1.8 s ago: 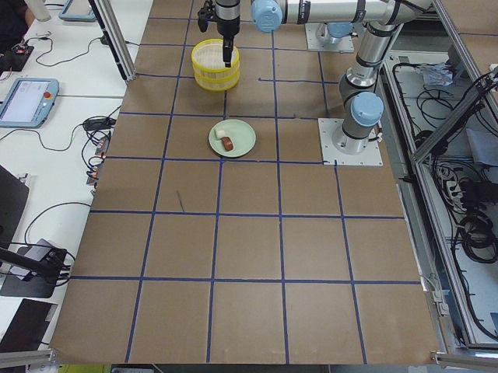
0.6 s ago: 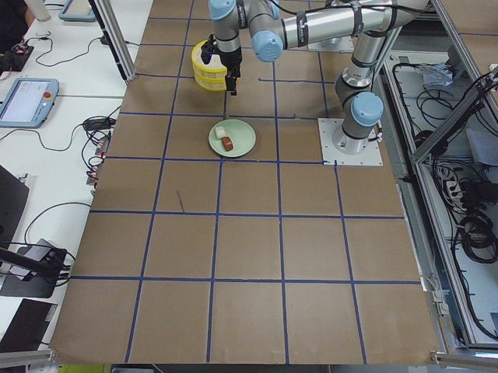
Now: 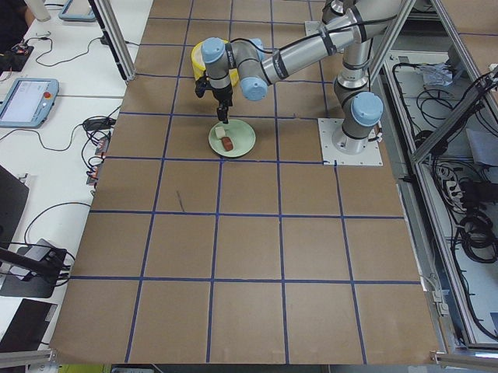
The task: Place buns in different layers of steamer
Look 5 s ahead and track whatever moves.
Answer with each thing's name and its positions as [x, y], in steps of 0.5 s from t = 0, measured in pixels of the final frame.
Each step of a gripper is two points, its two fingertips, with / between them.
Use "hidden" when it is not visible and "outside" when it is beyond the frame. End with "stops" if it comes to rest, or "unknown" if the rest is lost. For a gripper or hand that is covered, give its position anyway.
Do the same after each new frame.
white bun: [220, 133] [220, 133] [220, 133] [217, 125] [213, 114] [212, 93] [211, 72] [208, 68] [205, 73] stops
yellow steamer layer: [216, 59] [216, 59] [216, 59] [216, 59] [216, 57] [218, 40] [220, 23] [224, 10] [230, 0] [231, 1] [220, 21]
robot's left gripper: [227, 124]/[231, 108] [217, 138]/[221, 123] [216, 140]/[219, 128] [214, 132]/[214, 131] [210, 110]/[210, 109] [209, 81]/[209, 80] [208, 67]/[208, 67] [204, 59]/[204, 58] [204, 62]/[205, 52] [199, 73]/[203, 58] [216, 117]/[219, 101]
robot's right gripper: outside [222, 3]/outside [217, 30]/[220, 19] [219, 48]/[221, 37] [217, 48]/[219, 42] [219, 40]/[219, 39] [228, 6]/[228, 5] outside outside outside [222, 10]/[223, 9]

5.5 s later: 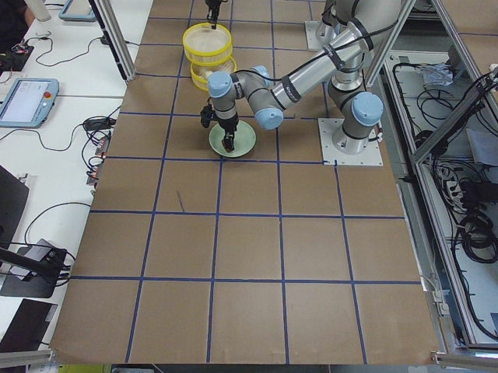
brown bun: [227, 144] [227, 144] [227, 144] [227, 143] [221, 119] [214, 86] [208, 57] [212, 56] [218, 64] hidden hidden
yellow steamer layer: [208, 44] [211, 56] [211, 59] stops
robot's left gripper: [233, 151]/[235, 133] [229, 149]/[231, 132] [227, 150]/[229, 134] [226, 143]/[227, 137] [213, 112]/[214, 111] [213, 81]/[214, 79] [208, 54]/[208, 52] [208, 45]/[209, 42] [206, 48]/[210, 33] [201, 51]/[209, 37] [211, 74]/[217, 57]
robot's right gripper: [214, 33]/[215, 32] [217, 43]/[218, 42] [218, 44]/[218, 43] [217, 45]/[218, 44] [218, 47]/[219, 44] [215, 32]/[219, 21] outside outside outside stops

